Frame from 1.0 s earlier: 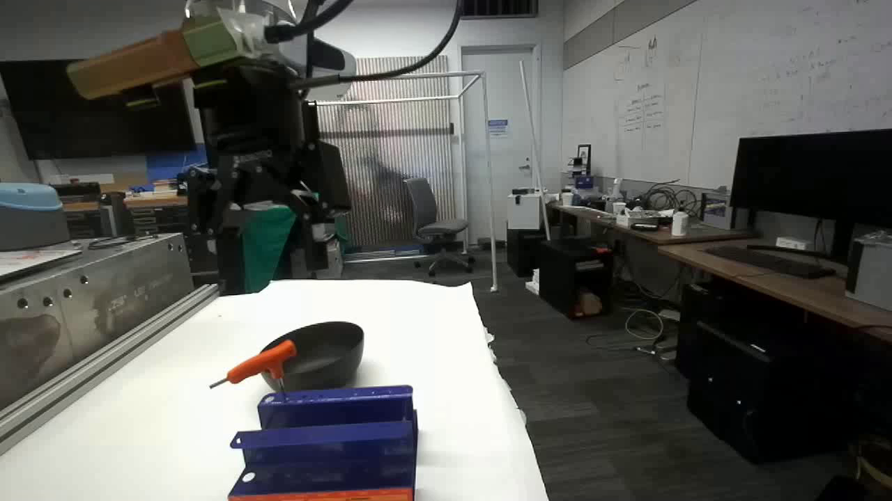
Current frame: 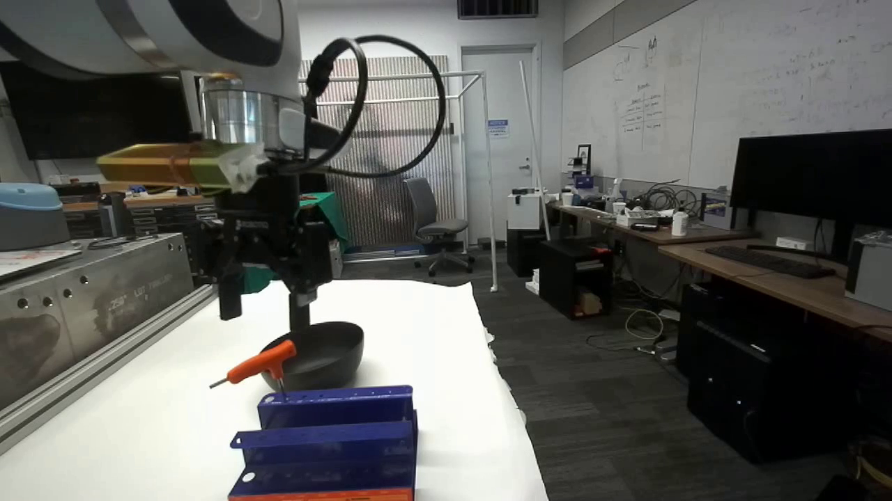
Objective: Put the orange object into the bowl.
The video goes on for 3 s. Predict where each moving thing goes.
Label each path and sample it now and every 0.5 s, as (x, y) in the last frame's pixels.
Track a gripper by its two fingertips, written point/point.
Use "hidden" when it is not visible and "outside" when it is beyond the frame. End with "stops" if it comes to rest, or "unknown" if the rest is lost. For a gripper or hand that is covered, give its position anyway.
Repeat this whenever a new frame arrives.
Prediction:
orange T-handle hex key: (266, 365) (266, 365) (265, 369) (269, 345) (273, 257) (288, 259) (294, 330)
blue metal tool rack: (330, 448) (330, 448) (330, 448) (338, 446) (346, 437) stops
gripper: (299, 328)/(234, 319) (293, 362)/(244, 345) (278, 390)/(256, 380) (277, 375)/(267, 371) (278, 277)/(269, 274) (294, 274)/(286, 267) (292, 344)/(285, 336)

